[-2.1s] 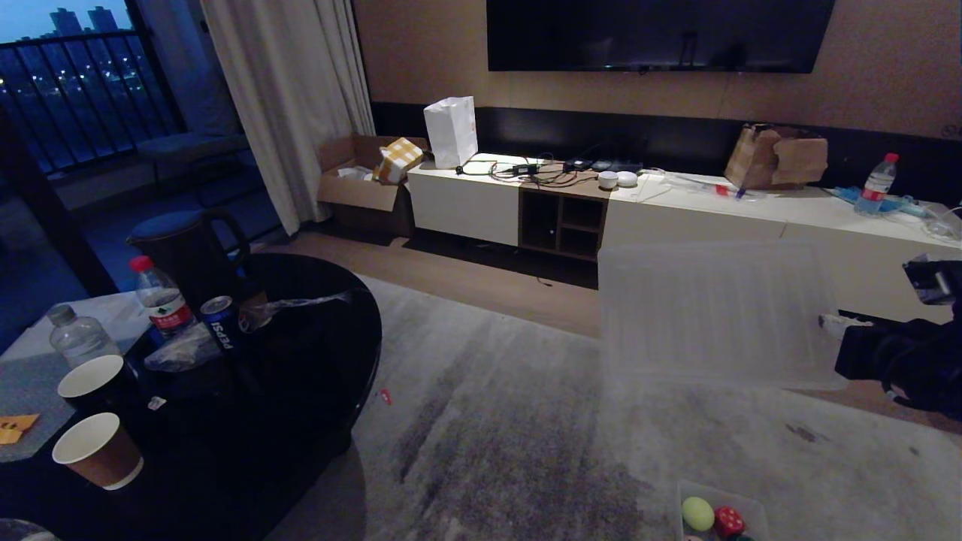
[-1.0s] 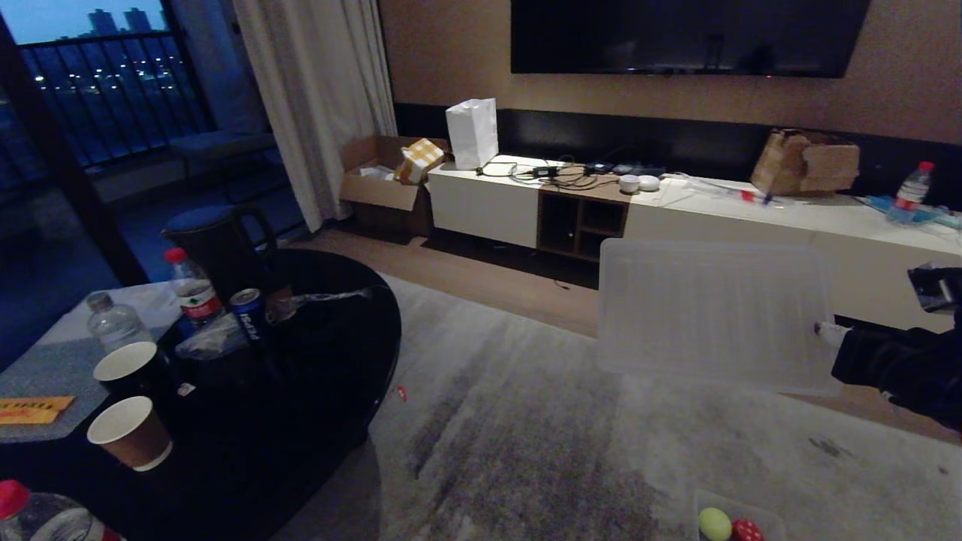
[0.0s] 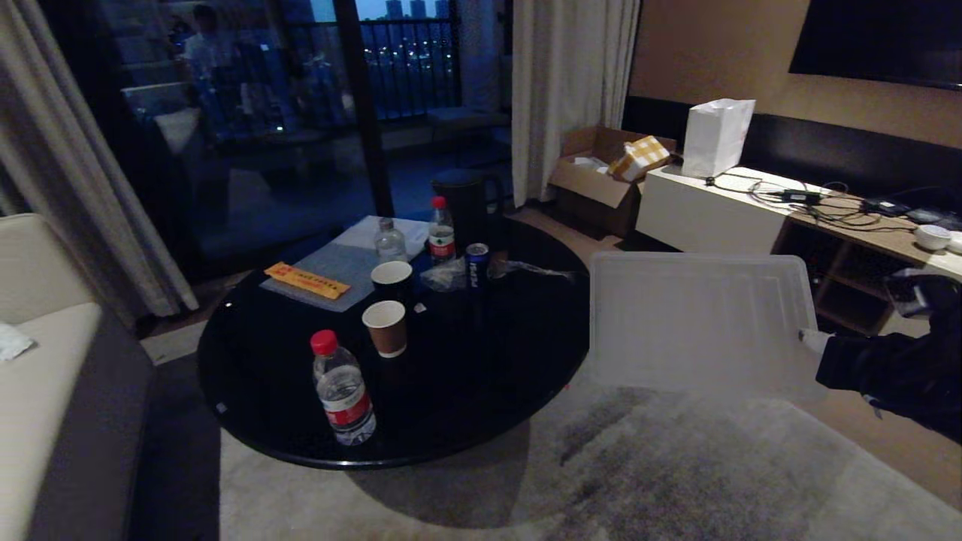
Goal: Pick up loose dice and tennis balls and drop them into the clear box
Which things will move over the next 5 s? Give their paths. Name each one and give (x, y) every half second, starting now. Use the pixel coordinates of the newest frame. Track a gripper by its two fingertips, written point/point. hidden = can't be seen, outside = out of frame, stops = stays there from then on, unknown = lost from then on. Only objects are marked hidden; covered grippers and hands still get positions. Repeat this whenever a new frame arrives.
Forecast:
translucent plastic box lid: (703, 323) (702, 325) (700, 327) (699, 328) (700, 332) (698, 334) (698, 335) (698, 338) (696, 343) stops
right gripper: (800, 334)/(798, 341) (799, 335)/(797, 343) (798, 337)/(796, 345) (797, 339)/(796, 347) (796, 344)/(795, 351) (794, 345)/(793, 352) (796, 346)/(794, 353) (797, 348)/(795, 356) (794, 352)/(792, 359) (796, 352)/(794, 359) (799, 359)/(797, 367)

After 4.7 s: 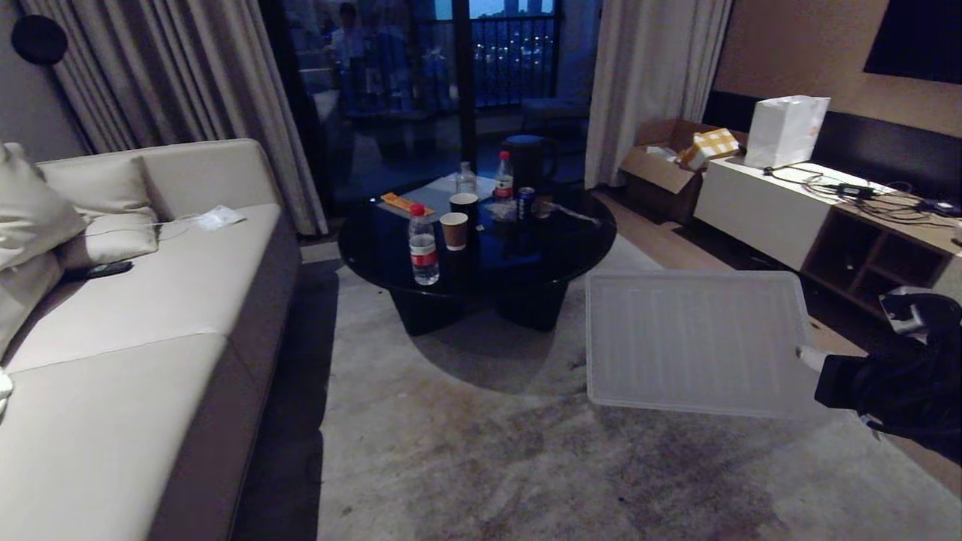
translucent plastic box lid: (700, 341) (700, 352) (704, 372) (722, 377) (763, 369) (767, 362) (729, 367) (698, 367) (684, 419) (684, 428) (684, 440)
right gripper: (798, 352)/(797, 359) (799, 363)/(798, 370) (802, 388)/(801, 395) (820, 406)/(817, 413) (850, 411)/(847, 419) (845, 412)/(842, 419) (821, 412)/(818, 419) (798, 392)/(795, 400) (789, 437)/(788, 445) (794, 439)/(793, 447) (800, 442)/(799, 449)

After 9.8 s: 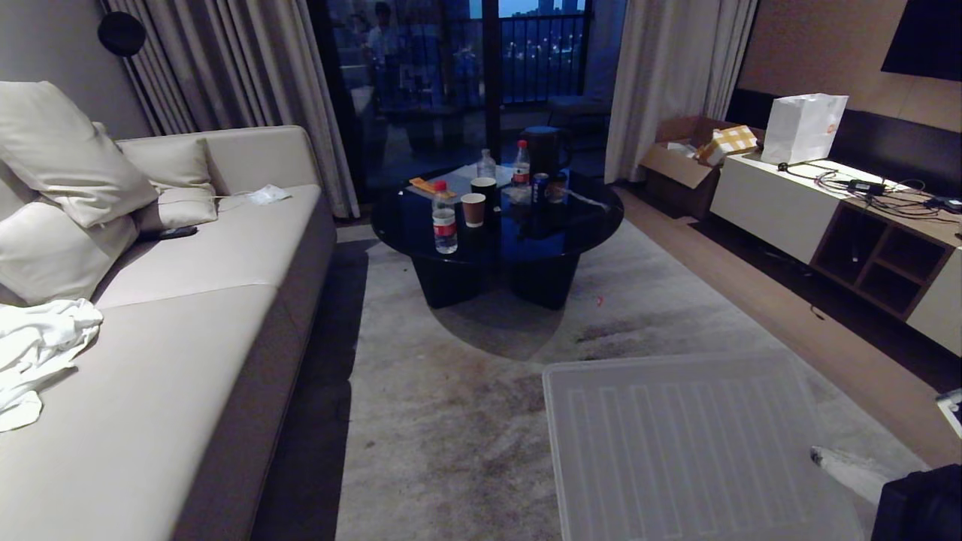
translucent plastic box lid: (690, 455) (690, 458) (690, 461) (690, 462) (690, 461) (690, 461) (690, 461) (689, 461) (695, 463) (717, 425) (744, 373)
right gripper: (812, 454)/(810, 461) (811, 458)/(810, 466) (811, 463)/(809, 470) (810, 466)/(808, 473) (809, 466)/(807, 474) (808, 467)/(807, 474) (807, 466)/(806, 473) (806, 467)/(804, 475) (814, 473)/(812, 480) (829, 454)/(827, 461) (843, 420)/(840, 427)

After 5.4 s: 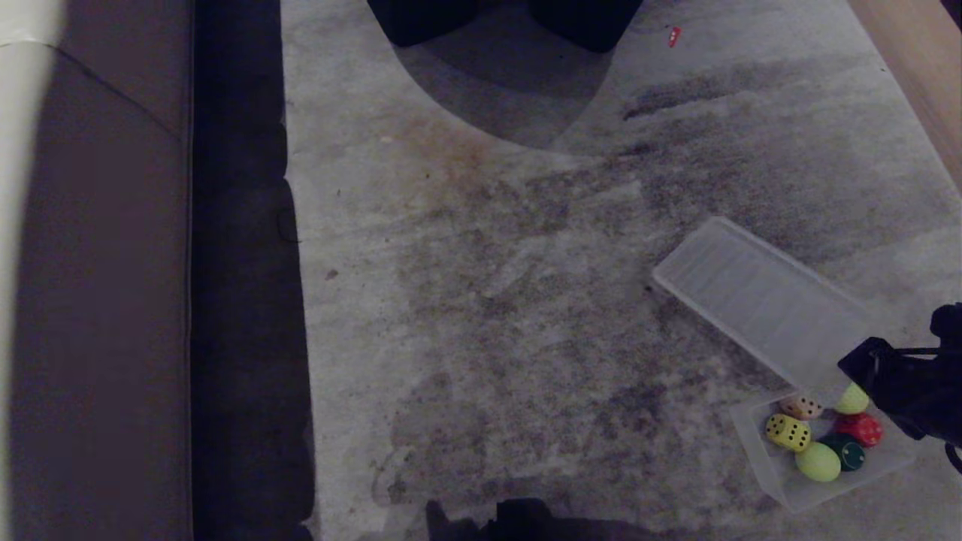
translucent plastic box lid: (773, 314) (810, 333) (847, 352) (874, 371) (861, 391) (849, 410) (837, 419) (827, 414) stops
right gripper: (848, 367)/(843, 373) (870, 389)/(866, 395) (893, 412)/(888, 418) (911, 433)/(907, 439) (913, 447)/(909, 453) (916, 462)/(911, 468) (910, 468)/(906, 474) (897, 464)/(896, 470) (894, 468)/(902, 473) (886, 469)/(897, 470) (832, 446)/(838, 442)

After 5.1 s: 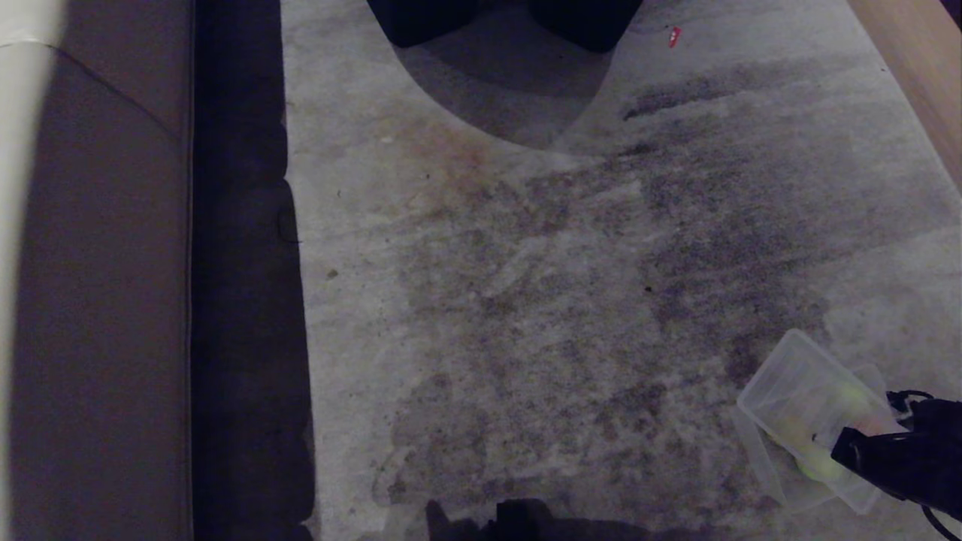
translucent plastic box lid: (825, 421) (825, 421) (825, 421) (826, 421) (842, 427) (856, 432) stops
right gripper: (813, 437)/(819, 433) (786, 411)/(792, 406) (754, 386)/(760, 383) (741, 376)/(747, 374) (761, 399)/(767, 397) (781, 421)/(787, 417) (793, 409)/(799, 405) (794, 368)/(800, 364) (787, 369)/(793, 366) stops

